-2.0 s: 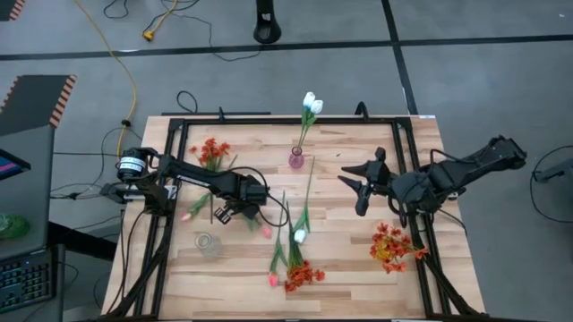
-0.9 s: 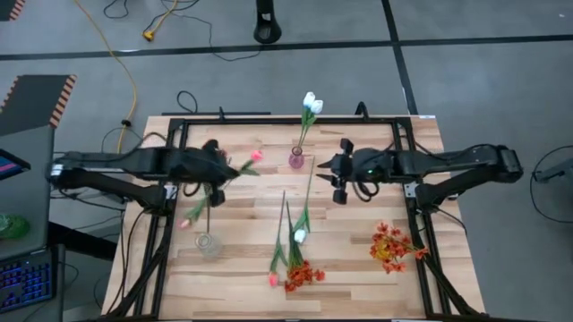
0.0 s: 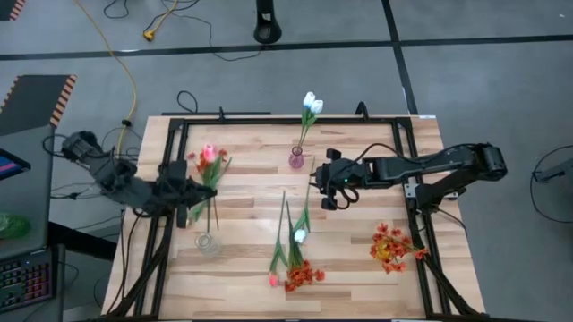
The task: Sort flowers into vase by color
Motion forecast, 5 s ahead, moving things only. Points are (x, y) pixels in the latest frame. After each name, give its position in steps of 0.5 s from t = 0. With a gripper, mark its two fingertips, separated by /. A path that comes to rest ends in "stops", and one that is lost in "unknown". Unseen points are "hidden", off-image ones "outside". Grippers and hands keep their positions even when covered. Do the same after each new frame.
pink tulip: (212, 182) (200, 197) (192, 204) (197, 211) (205, 226) (211, 230) stops
robot's left gripper: (218, 193)/(218, 193) (206, 208)/(206, 208) (198, 214)/(198, 214) (201, 217)/(201, 217) (205, 229)/(205, 229) (204, 226)/(205, 235) (198, 216)/(198, 224) (197, 183)/(199, 189) (203, 176)/(206, 181) (210, 177)/(214, 182) (214, 178)/(217, 183)
robot's right gripper: (309, 184)/(310, 176) (310, 185)/(310, 177) (310, 185)/(311, 177) (310, 185)/(310, 178) (309, 186)/(310, 178) (309, 186)/(310, 178) (309, 186)/(310, 178) (306, 194)/(305, 186) (302, 202)/(301, 195) (305, 205)/(302, 198) (308, 203)/(305, 199)

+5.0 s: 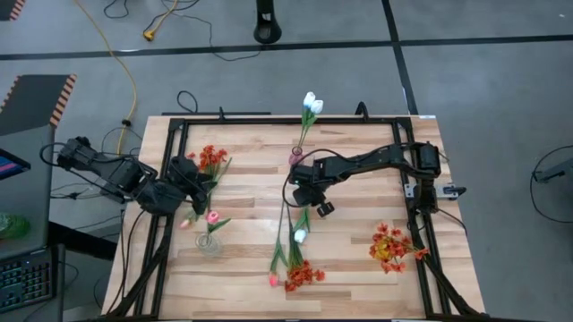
white tulip: (305, 207) (305, 207) (305, 207) (301, 204) (295, 198) (292, 171) (285, 157) (278, 145) (279, 141) (300, 136) (300, 138)
orange flower bunch: (298, 257) (298, 257) (298, 257) (292, 254) (284, 251) stops
pink tulip: (278, 247) (278, 247) (278, 247) (273, 247) (266, 248) stops
robot's right gripper: (308, 203)/(305, 199) (309, 203)/(305, 199) (310, 204)/(306, 200) (310, 202)/(310, 202) (301, 193)/(301, 193) (295, 171)/(295, 171) (284, 157)/(284, 157) (272, 144)/(272, 144) (275, 138)/(275, 138) (299, 135)/(299, 135) (295, 140)/(295, 140)

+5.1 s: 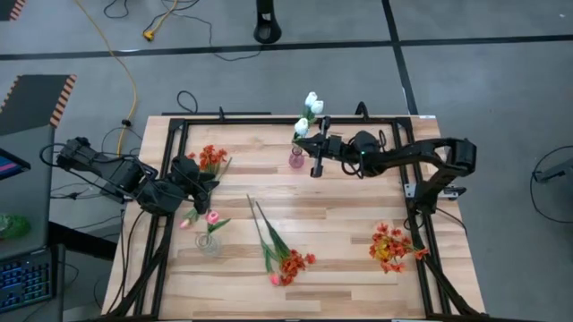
white tulip: (299, 139) (298, 138) (296, 137) (295, 137) (281, 143) stops
robot's left gripper: (216, 177)/(219, 182) (216, 177)/(219, 182) (216, 177)/(219, 182) (216, 177)/(219, 182) (216, 178)/(220, 182) (215, 176)/(219, 180) (207, 175)/(212, 179) (200, 187)/(204, 190) (200, 199)/(204, 202) stops
robot's right gripper: (293, 140)/(293, 140) (292, 139)/(292, 139) (290, 143)/(291, 141) (291, 141)/(291, 138) (289, 150)/(292, 139) (296, 153)/(300, 141) (302, 159)/(305, 146) (302, 168)/(303, 154) stops

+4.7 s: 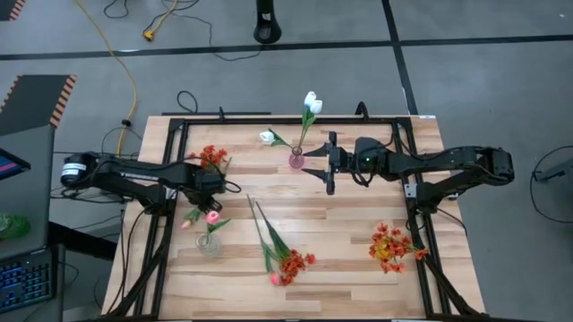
pale pink tulip: (204, 198) (212, 191) (220, 183) (228, 176) (233, 181) (238, 185) (238, 186) (238, 188) (238, 188) (237, 185) (233, 170)
robot's left gripper: (203, 201)/(207, 205) (202, 201)/(205, 204) (203, 197)/(204, 197) (220, 182)/(220, 182) (231, 185)/(231, 185) (234, 188)/(234, 188) (236, 189)/(236, 189) (238, 191)/(238, 191) (238, 190)/(238, 192) (243, 182)/(243, 189) (232, 165)/(233, 174)
robot's right gripper: (302, 170)/(303, 156) (302, 170)/(303, 156) (302, 170)/(303, 156) (301, 178)/(301, 164) (297, 185)/(296, 169) (273, 191)/(271, 176) (261, 189)/(259, 175) (266, 183)/(264, 172) (266, 179)/(266, 178) (268, 180)/(268, 180) (264, 171)/(264, 170)

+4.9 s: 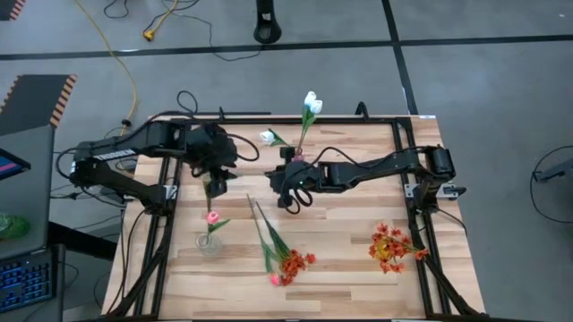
pale pink tulip: (234, 174) (228, 153) (222, 131) (223, 131) (227, 125) (234, 114) (238, 111) (242, 114) (243, 122) (246, 131) (221, 134)
robot's left gripper: (235, 168)/(236, 177) (219, 149)/(221, 157) (225, 149)/(227, 158) (235, 151)/(236, 160) (225, 139)/(227, 149) (205, 131)/(206, 141) (236, 140)/(239, 150) (252, 125)/(257, 134) (250, 121)/(255, 130) (254, 127)/(254, 128) (236, 134)/(236, 134)
robot's right gripper: (265, 174)/(265, 174) (256, 162)/(256, 162) (252, 143)/(252, 143) (254, 135)/(254, 135) (253, 139)/(253, 139) (253, 133)/(253, 133) (252, 133)/(252, 132) (251, 137)/(251, 137) (251, 138)/(251, 138) (251, 138)/(251, 137) (246, 151)/(251, 139)

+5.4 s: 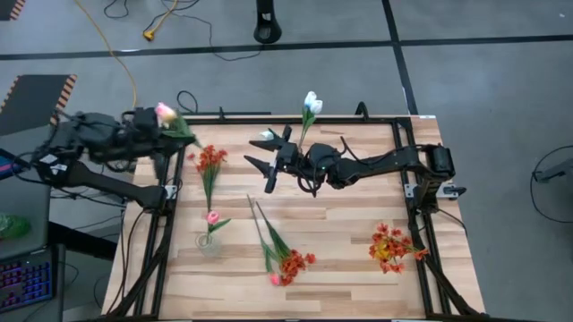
pale pink tulip: (184, 133) (173, 175) (190, 191) (192, 186) (199, 194) (201, 205) (202, 213) (204, 218) (206, 221) (206, 219) (210, 222)
robot's left gripper: (197, 138)/(197, 139) (179, 177)/(179, 177) (194, 189)/(194, 189) (197, 187)/(196, 188) (204, 198)/(204, 198) (205, 209)/(205, 209) (205, 217)/(206, 218) (205, 218)/(205, 221) (196, 222)/(197, 231) (191, 209)/(192, 216) (190, 172)/(192, 177)

